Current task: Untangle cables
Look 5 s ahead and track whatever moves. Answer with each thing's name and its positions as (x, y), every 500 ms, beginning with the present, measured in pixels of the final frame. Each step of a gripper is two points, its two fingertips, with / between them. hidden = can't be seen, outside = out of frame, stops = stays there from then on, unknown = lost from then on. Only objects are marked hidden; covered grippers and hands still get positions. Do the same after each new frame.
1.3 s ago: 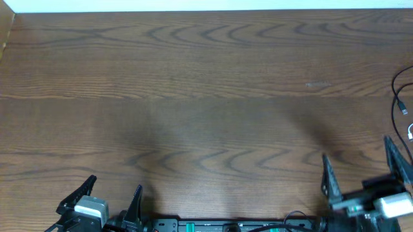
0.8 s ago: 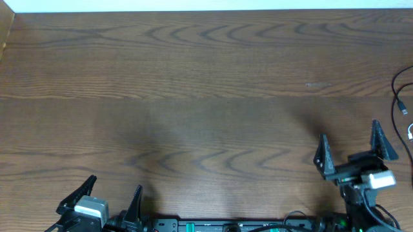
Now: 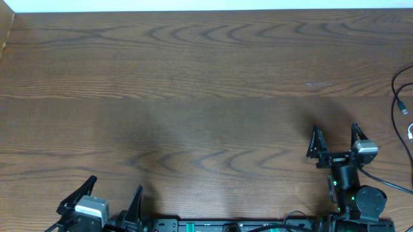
robot's left gripper: (96, 176)/(140, 187) (96, 176)/(140, 187) (96, 176)/(140, 187) (97, 177)/(141, 188) (96, 177)/(141, 188) (96, 177)/(141, 188) (98, 179)/(142, 190) (125, 156)/(162, 166) (132, 145)/(168, 157) (136, 119)/(173, 132) (121, 119)/(160, 127)
robot's right gripper: (316, 126)/(351, 125) (313, 129)/(347, 129) (313, 129)/(347, 129) (311, 130)/(344, 129) (287, 138)/(317, 129) (294, 135)/(325, 128) stops

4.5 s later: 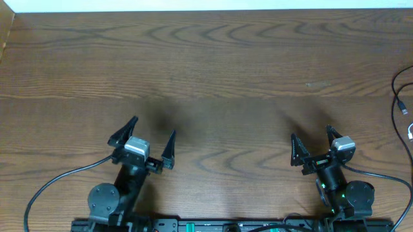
robot's left gripper: (136, 119)/(173, 132) (121, 119)/(160, 127) (117, 128)/(153, 130) (114, 134)/(148, 133) (116, 133)/(150, 133) (120, 133)/(154, 134) stops

